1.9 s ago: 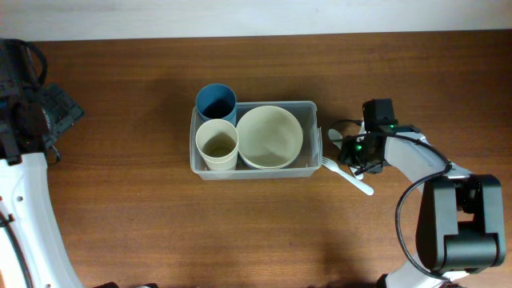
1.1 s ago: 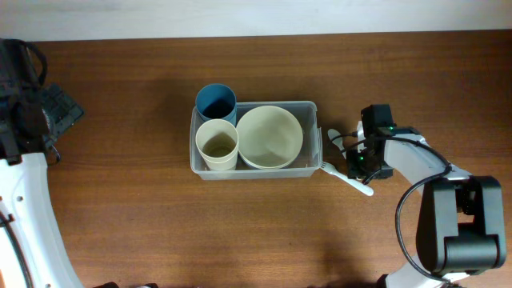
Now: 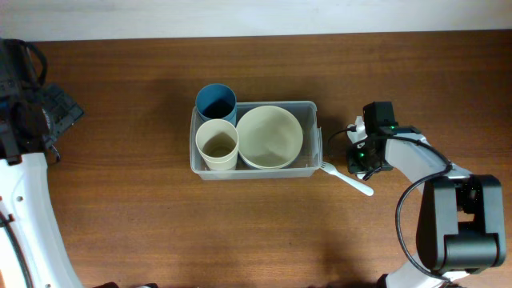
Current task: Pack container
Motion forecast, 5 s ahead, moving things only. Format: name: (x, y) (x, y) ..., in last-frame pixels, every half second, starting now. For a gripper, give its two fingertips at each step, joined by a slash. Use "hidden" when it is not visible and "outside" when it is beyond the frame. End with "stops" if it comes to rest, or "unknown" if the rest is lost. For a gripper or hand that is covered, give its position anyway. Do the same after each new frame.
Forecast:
white plastic spoon: (356, 152) (352, 149) (347, 145) (343, 142) (340, 142) (339, 142) (339, 142) (339, 142) (338, 142) (336, 142) (332, 141)
robot's right gripper: (356, 167)/(359, 167) (354, 171)/(355, 171) (354, 151)/(356, 151) (347, 132)/(355, 134) (336, 134)/(346, 136) (339, 127)/(349, 129) (335, 121)/(348, 124) (338, 122)/(345, 124) (339, 121)/(344, 122) (338, 123)/(342, 124) (332, 124)/(336, 127)

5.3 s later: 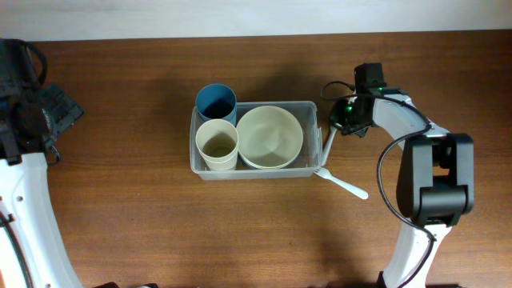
white plastic spoon: (330, 141) (330, 139) (361, 150) (343, 138) (325, 126) (313, 124) (312, 125) (302, 142) (299, 146) stops
robot's right gripper: (331, 124)/(334, 126) (331, 124)/(332, 125) (357, 138)/(357, 138) (354, 106)/(354, 106) (314, 107)/(314, 107) (303, 105)/(303, 105) (304, 106)/(304, 106) (300, 106)/(310, 107) (328, 104)/(338, 106) (368, 111)/(380, 113) (369, 128)/(382, 129)

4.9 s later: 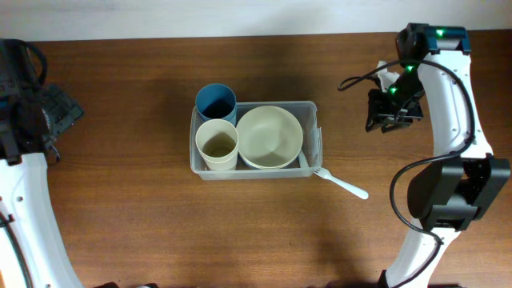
white plastic fork: (341, 183) (341, 183) (341, 183) (341, 183) (341, 183) (341, 183) (342, 180) (346, 176) (351, 173) stops
robot's right gripper: (368, 129)/(380, 130) (382, 149)/(398, 150) (348, 182)/(362, 182) (333, 188)/(349, 186) (334, 184)/(351, 180) (333, 188)/(350, 184) (334, 180)/(351, 177) (346, 171)/(366, 171) (347, 165)/(366, 165) (342, 162)/(360, 161) (338, 154)/(355, 152)

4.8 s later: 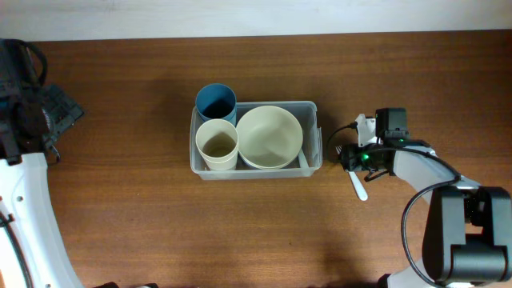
white plastic fork: (352, 173) (352, 173) (352, 173) (353, 173) (354, 166) (357, 147) (359, 128) (328, 123) (317, 134) (309, 139) (306, 142)
robot's right gripper: (339, 158)/(357, 157) (337, 151)/(354, 149) (341, 161)/(352, 161) (344, 162)/(351, 162) (346, 164)/(348, 164) (345, 169)/(345, 169) (360, 119)/(360, 119) (326, 106)/(326, 106) (314, 118)/(314, 118) (304, 120)/(317, 116) (307, 119)/(323, 115)

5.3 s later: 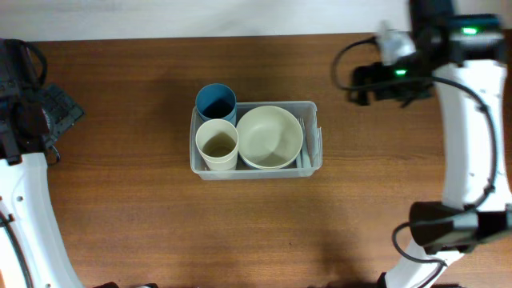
robot's left gripper: (16, 153)/(58, 114) (16, 153)/(58, 114) (16, 153)/(58, 114) (16, 153)/(58, 114) (16, 153)/(58, 114) (16, 153)/(58, 114) (16, 153)/(58, 114) (16, 153)/(58, 114) (16, 153)/(58, 115) (26, 116)/(67, 77) (98, 156)/(143, 148)
robot's right gripper: (353, 96)/(395, 93) (381, 91)/(427, 91) (389, 93)/(437, 88) (446, 93)/outside (358, 167)/(408, 149) (338, 186)/(380, 166) (336, 187)/(376, 170) (342, 183)/(385, 170) stops

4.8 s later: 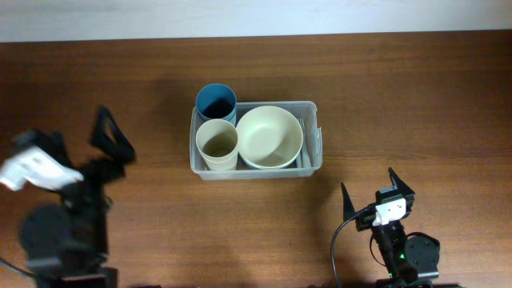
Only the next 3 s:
robot's left gripper: (61, 135)/(108, 116) (123, 172)/(165, 171) (137, 183)/(175, 181) stops

